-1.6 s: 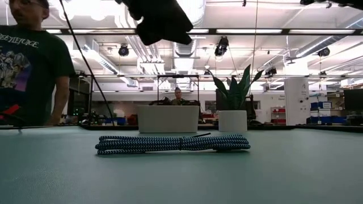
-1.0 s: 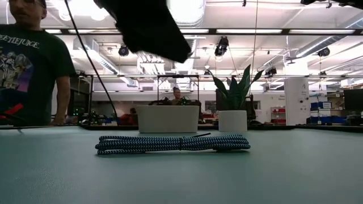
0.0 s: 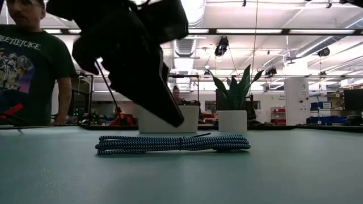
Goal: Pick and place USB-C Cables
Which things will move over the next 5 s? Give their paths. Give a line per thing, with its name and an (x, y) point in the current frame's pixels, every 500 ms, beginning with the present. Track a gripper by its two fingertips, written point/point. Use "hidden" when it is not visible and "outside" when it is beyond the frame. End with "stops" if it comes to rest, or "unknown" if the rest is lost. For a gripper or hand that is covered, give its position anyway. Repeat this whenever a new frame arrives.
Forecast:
blue braided USB-C cable bundle: (172, 144) (174, 143) (175, 141) (175, 109) (174, 77) (173, 61) (172, 69) (169, 71) (172, 83) (170, 92) (168, 99)
robot's left gripper: (177, 114)/(175, 114) (168, 139)/(165, 141) (166, 142)/(165, 144) (164, 118)/(164, 118) (168, 59)/(168, 59) (168, 63)/(168, 63) (168, 67)/(168, 68) (165, 70)/(165, 70) (169, 81)/(169, 81) (165, 96)/(165, 96) (166, 98)/(166, 98)

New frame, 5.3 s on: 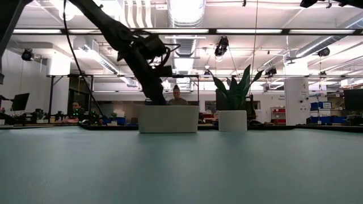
robot's left gripper: (165, 104)/(165, 105) (166, 108)/(166, 108) (165, 114)/(165, 114) (165, 114)/(165, 115) (165, 114)/(165, 115) (165, 114)/(165, 115) (165, 113)/(165, 114) (165, 100)/(166, 103) (165, 72)/(165, 73) (132, 47)/(131, 45) (103, 36)/(103, 36)

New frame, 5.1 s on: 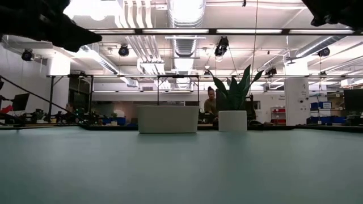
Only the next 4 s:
robot's left gripper: (99, 35)/(99, 35) (88, 48)/(88, 48) (86, 38)/(86, 38) (90, 52)/(90, 52) (91, 60)/(91, 60) (91, 67)/(91, 67) (92, 71)/(92, 71) (92, 74)/(92, 74) (92, 74)/(92, 74)
robot's right gripper: outside (293, 16)/(292, 17) (291, 20)/(289, 21) (288, 27)/(287, 28) stops

